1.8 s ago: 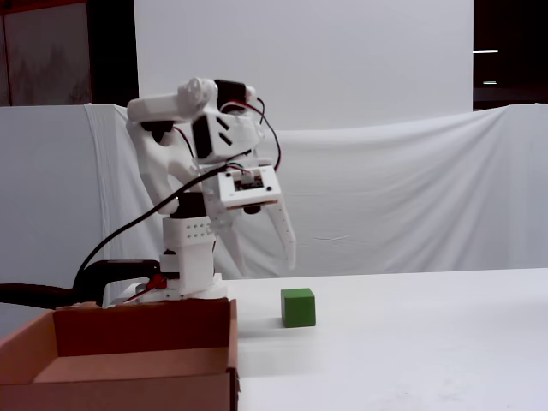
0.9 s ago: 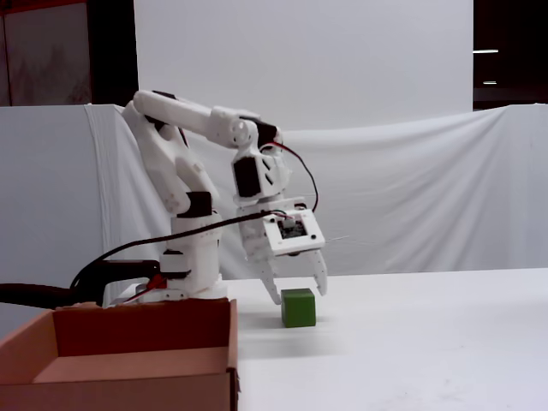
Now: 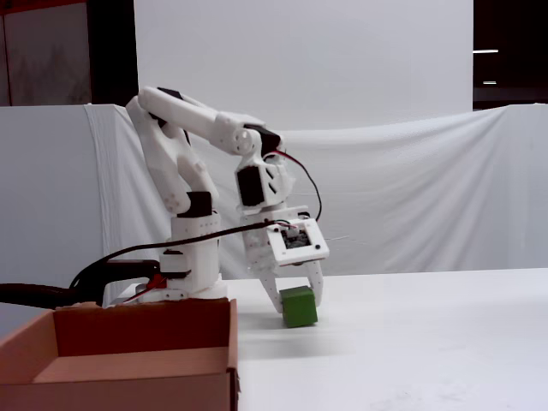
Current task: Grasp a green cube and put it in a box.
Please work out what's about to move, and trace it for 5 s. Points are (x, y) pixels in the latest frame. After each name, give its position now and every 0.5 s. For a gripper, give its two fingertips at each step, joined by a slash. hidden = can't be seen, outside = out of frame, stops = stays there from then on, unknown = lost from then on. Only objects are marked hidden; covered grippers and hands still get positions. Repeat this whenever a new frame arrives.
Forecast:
green cube: (299, 307) (289, 289) (230, 264) (195, 274) (177, 307) (159, 341) (152, 354) stops
white robot gripper: (280, 312)/(318, 305) (270, 294)/(307, 289) (209, 267)/(252, 264) (173, 278)/(220, 276) (153, 313)/(203, 312) (134, 349)/(186, 349) (127, 340)/(185, 340) (130, 307)/(195, 306) (144, 291)/(205, 288) (167, 272)/(224, 269) (189, 258)/(241, 254)

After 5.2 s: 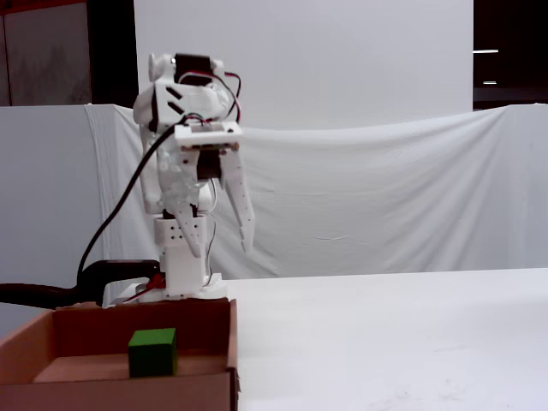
white robot gripper: (198, 256)/(247, 252) (174, 283)/(218, 280) (159, 307)/(197, 305) (156, 319)/(196, 319) (156, 318)/(197, 317) (156, 318)/(198, 317) (157, 318)/(202, 316) stops

